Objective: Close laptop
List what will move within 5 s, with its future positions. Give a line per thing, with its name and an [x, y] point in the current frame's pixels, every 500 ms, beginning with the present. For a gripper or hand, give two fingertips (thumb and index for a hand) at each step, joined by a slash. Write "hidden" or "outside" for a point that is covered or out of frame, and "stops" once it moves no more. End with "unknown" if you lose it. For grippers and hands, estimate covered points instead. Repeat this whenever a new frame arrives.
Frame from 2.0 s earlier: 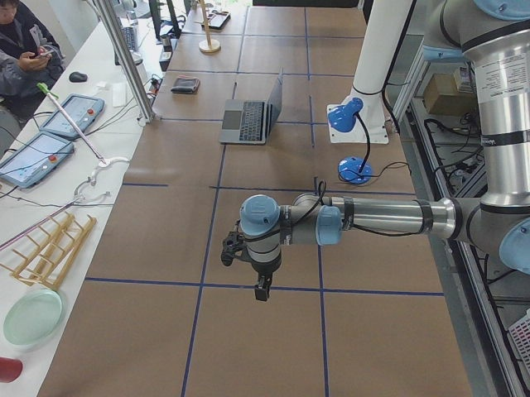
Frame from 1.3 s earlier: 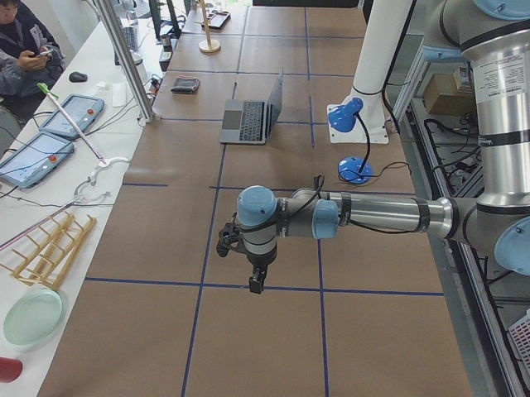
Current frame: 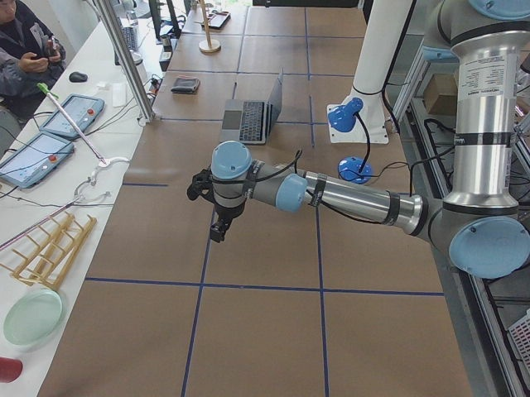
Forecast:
hand on the left: [36, 55]/[47, 60] [42, 56]/[50, 60] [42, 51]/[48, 53] [33, 34]/[39, 32] [23, 17]/[29, 11] [17, 8]/[23, 0] [15, 8]/[20, 0] [13, 8]/[17, 1] [18, 9]/[22, 1] [22, 10]/[27, 1] [27, 11]/[33, 1]
hand on the right: [50, 46]/[54, 41] [79, 48]/[85, 44] [93, 45]/[100, 41] [74, 30]/[77, 25] [56, 16]/[54, 8] [46, 8]/[42, 0] stops
robot's left gripper: [221, 238]/[237, 215] [227, 223]/[240, 200] [237, 214]/[247, 192] [245, 201]/[253, 179] [260, 179]/[266, 158] [276, 160]/[283, 140] [287, 143]/[292, 129] [294, 125]/[295, 123] [294, 118]/[294, 118] [290, 116]/[290, 116] [284, 115]/[284, 115]
robot's right gripper: [267, 8]/[261, 3] [269, 16]/[264, 13] [269, 29]/[265, 26] [274, 42]/[270, 40] [286, 59]/[282, 59] [298, 69]/[292, 69] [299, 73]/[295, 74] [293, 78]/[292, 78] [290, 82]/[290, 82] [285, 81]/[285, 81] [279, 78]/[279, 78]

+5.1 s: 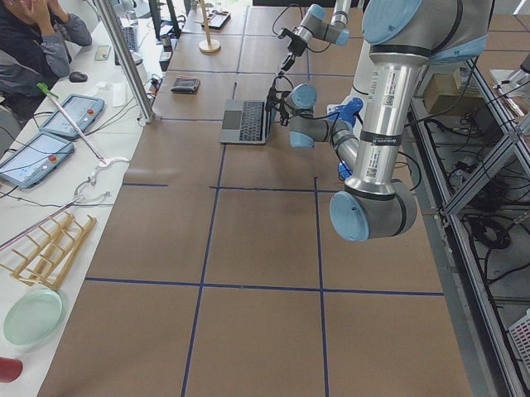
robot's left gripper: [282, 115]/[282, 115] [273, 112]/[273, 112] [266, 113]/[266, 113] [262, 116]/[262, 116] [256, 120]/[256, 120] [249, 124]/[249, 124] [243, 135]/[243, 135] [241, 142]/[241, 141] [241, 148]/[242, 136] [246, 151]/[246, 134] [252, 164]/[256, 148]
robot's right gripper: [278, 78]/[278, 78] [274, 76]/[274, 76] [268, 75]/[268, 75] [261, 73]/[261, 73] [254, 77]/[254, 77] [248, 82]/[248, 82] [243, 93]/[243, 93] [244, 99]/[244, 98] [248, 93]/[250, 86] [252, 83]/[252, 73] [255, 59]/[252, 49]

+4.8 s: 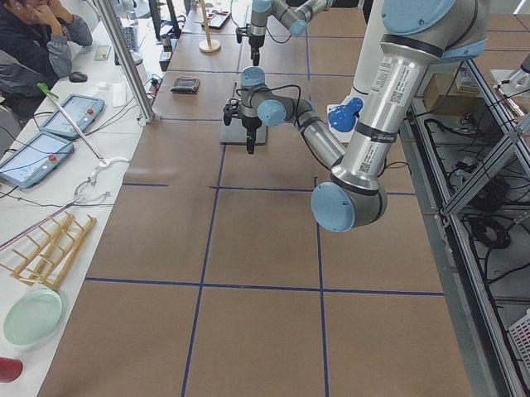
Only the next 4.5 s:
robot's left gripper: [251, 154]/[252, 138] [247, 187]/[255, 169] [233, 236]/[244, 213] [247, 266]/[254, 238] [255, 275]/[260, 246] [262, 285]/[266, 255] [273, 293]/[275, 264] stops
robot's right gripper: [254, 72]/[252, 61] [256, 41]/[252, 32] [266, 14]/[260, 7] [273, 6]/outside stops

